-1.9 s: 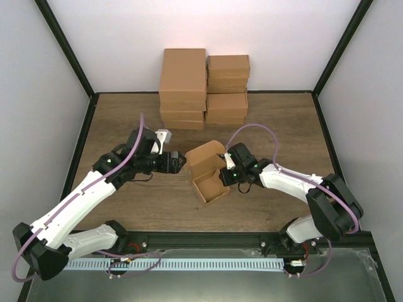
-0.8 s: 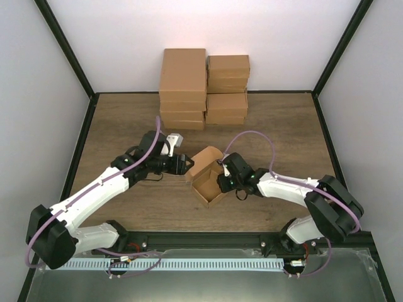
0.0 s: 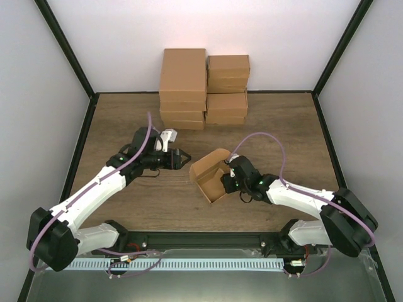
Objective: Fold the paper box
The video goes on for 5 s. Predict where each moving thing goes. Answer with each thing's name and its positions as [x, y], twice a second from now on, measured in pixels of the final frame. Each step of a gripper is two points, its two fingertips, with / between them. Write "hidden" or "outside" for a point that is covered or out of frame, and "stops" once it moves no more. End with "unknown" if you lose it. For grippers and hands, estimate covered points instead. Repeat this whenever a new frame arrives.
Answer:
small brown cardboard box with lid: [212, 176] [212, 177] [213, 176] [212, 176] [210, 175] [208, 173] [204, 171] [202, 170] [201, 170] [202, 172] [205, 176]
robot's left gripper: [181, 157]/[191, 158] [193, 162]/[202, 166] [205, 168]/[205, 169] [204, 170]/[204, 171] [201, 166]/[201, 166] [199, 161]/[199, 161] [197, 160]/[197, 160] [194, 159]/[195, 158] [193, 158]/[194, 158] [185, 156]/[193, 157] [173, 167]/[184, 169]
robot's right gripper: [221, 179]/[227, 177] [219, 181]/[226, 179] [218, 182]/[226, 180] [219, 174]/[228, 172] [222, 178]/[230, 176] [221, 183]/[227, 181] [212, 182]/[219, 179] [212, 181]/[215, 179] [214, 180]/[218, 178] [210, 179]/[219, 176] [215, 162]/[225, 158]

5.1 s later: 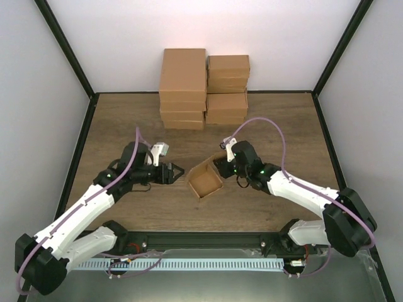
small brown cardboard box with lid: [206, 176] [202, 177] [198, 175] [197, 173] [193, 169] [191, 165] [192, 165] [188, 164] [186, 163] [188, 165] [193, 171]
robot's left gripper: [173, 170]/[184, 172] [176, 176]/[187, 178] [176, 163]/[190, 167] [182, 164]/[193, 167] [183, 164]/[184, 164] [176, 154]/[176, 154] [175, 153]/[175, 153] [175, 153]/[175, 154] [175, 154]/[176, 154] [179, 156]/[179, 156] [187, 163]/[187, 164]
robot's right gripper: [214, 161]/[224, 157] [207, 159]/[215, 152] [199, 158]/[206, 150] [199, 159]/[206, 150] [196, 160]/[203, 150] [182, 175]/[186, 149] [172, 169]/[174, 143] [176, 173]/[178, 147] [184, 178]/[189, 151] [200, 171]/[211, 147] [200, 177]/[210, 153]

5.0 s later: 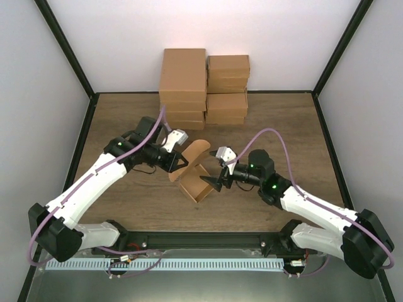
small brown cardboard box with lid: [193, 171] [200, 182] [200, 188] [200, 190] [199, 189] [199, 187] [200, 182] [199, 169] [202, 166] [202, 168] [203, 171]
robot's left gripper: [187, 163]/[187, 164] [192, 173]/[193, 173] [192, 178]/[193, 178] [191, 179]/[192, 179] [191, 179]/[191, 179] [189, 175]/[190, 175] [189, 169]/[189, 169] [191, 161]/[191, 161] [193, 159]/[193, 160] [195, 161]/[195, 162] [196, 164]/[197, 164]
robot's right gripper: [200, 176]/[210, 153] [204, 176]/[215, 155] [206, 179]/[217, 157] [208, 180]/[218, 163] [205, 180]/[210, 170] [207, 181]/[210, 174] [207, 179]/[210, 175] [209, 180]/[212, 176] [211, 178]/[214, 174] [210, 175]/[218, 166] [211, 160]/[222, 146]

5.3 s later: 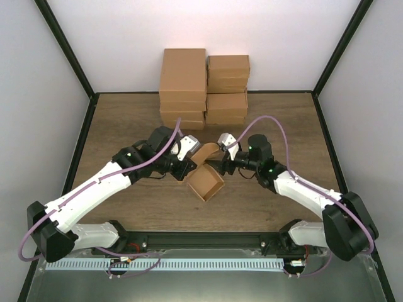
small brown cardboard box with lid: [203, 172] [203, 173] [204, 174] [205, 166] [205, 156] [204, 157] [202, 160] [203, 160] [203, 160] [203, 160] [204, 154]
robot's left gripper: [196, 166]/[196, 166] [195, 166]/[195, 166] [195, 166]/[195, 166] [185, 147]/[199, 153] [174, 148]/[190, 151] [175, 149]/[192, 151] [182, 147]/[191, 148] [187, 149]/[192, 149] [184, 151]/[190, 152] [187, 152]/[188, 152] [190, 149]/[191, 149]
robot's right gripper: [206, 161]/[214, 145] [207, 163]/[210, 156] [211, 161]/[211, 160] [219, 156]/[220, 156] [224, 150]/[224, 150] [220, 148]/[220, 148] [217, 150]/[217, 150] [217, 149]/[217, 149] [217, 149]/[218, 149] [218, 149]/[218, 149] [216, 143]/[216, 143]

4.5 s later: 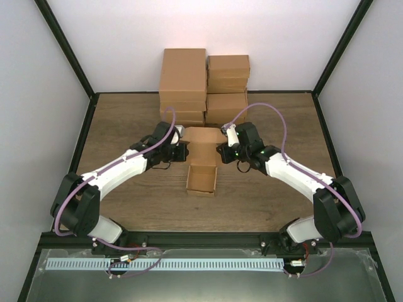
small brown cardboard box with lid: [203, 160] [204, 154] [206, 155] [208, 155] [209, 155] [209, 155] [208, 156] [208, 158] [208, 160] [207, 162] [208, 164]
robot's left gripper: [188, 152]/[188, 152] [191, 148]/[191, 148] [192, 150]/[192, 150] [194, 153]/[195, 153] [195, 154]/[196, 154] [196, 153]/[196, 153] [196, 155]/[197, 155] [194, 161]/[199, 157] [178, 159]/[187, 155] [184, 126]/[202, 134] [200, 142]/[209, 149]

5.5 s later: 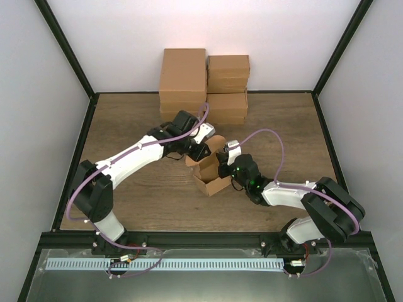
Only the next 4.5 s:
small brown cardboard box with lid: [210, 165] [211, 167] [213, 167] [215, 168] [216, 169] [215, 169] [214, 169] [212, 173] [210, 178] [209, 177]
robot's left gripper: [206, 151]/[210, 153] [210, 153]/[210, 154] [211, 154]/[212, 155] [211, 157]/[212, 157] [212, 157]/[212, 157] [212, 157]/[212, 157] [214, 157]/[214, 158] [216, 169]/[216, 170] [214, 174]/[215, 174] [214, 175]/[214, 175]
robot's right gripper: [217, 154]/[217, 154] [218, 154]/[218, 154] [217, 155]/[220, 154] [216, 155]/[226, 151] [220, 160]/[236, 157] [221, 180]/[237, 183] [216, 183]/[226, 186] [213, 184]/[222, 185] [221, 185]/[229, 185] [230, 178]/[235, 177]

